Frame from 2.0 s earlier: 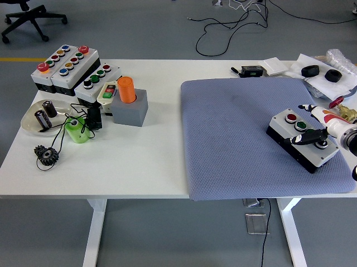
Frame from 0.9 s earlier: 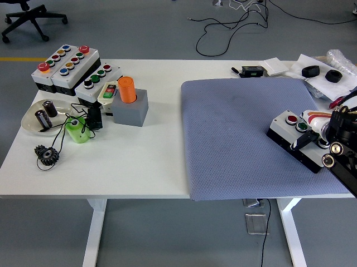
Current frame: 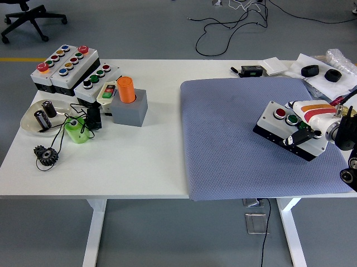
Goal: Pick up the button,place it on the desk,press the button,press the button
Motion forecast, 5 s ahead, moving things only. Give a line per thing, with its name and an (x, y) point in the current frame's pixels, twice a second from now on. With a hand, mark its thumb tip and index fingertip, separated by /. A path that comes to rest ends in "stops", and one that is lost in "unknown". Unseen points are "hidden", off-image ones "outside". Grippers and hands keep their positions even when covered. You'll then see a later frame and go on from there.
white and black four-button control box: (291, 131) (257, 147) (260, 153) (265, 152) (267, 150) (268, 151) (265, 147) (263, 148) (261, 145) stops
white and black five-fingered robot hand: (284, 143)/(287, 106) (256, 164)/(239, 127) (259, 169)/(240, 133) (263, 167)/(246, 132) (265, 165)/(247, 131) (268, 166)/(248, 132) (270, 162)/(244, 128) (264, 161)/(236, 126) (251, 156)/(227, 120) (254, 148)/(234, 108) (260, 134)/(245, 89)

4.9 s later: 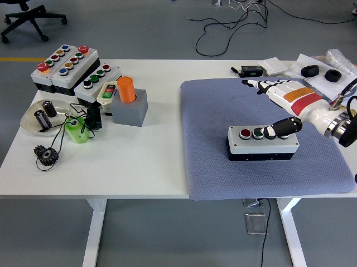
white and black five-fingered robot hand: (261, 131)/(243, 82) (259, 148)/(253, 117) (257, 156)/(257, 132) (259, 155)/(260, 132) (257, 153)/(257, 131) (246, 150)/(247, 128) (245, 154)/(246, 132) (248, 151)/(249, 128) (256, 124)/(261, 99) (270, 96)/(278, 73) (301, 76)/(301, 61)

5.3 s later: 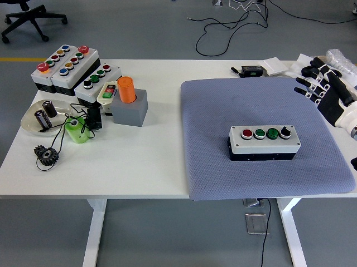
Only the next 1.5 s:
white and black five-fingered robot hand: (329, 73)/(315, 60) (346, 76)/(333, 62) (356, 83)/(345, 70) (356, 89)/(348, 76)

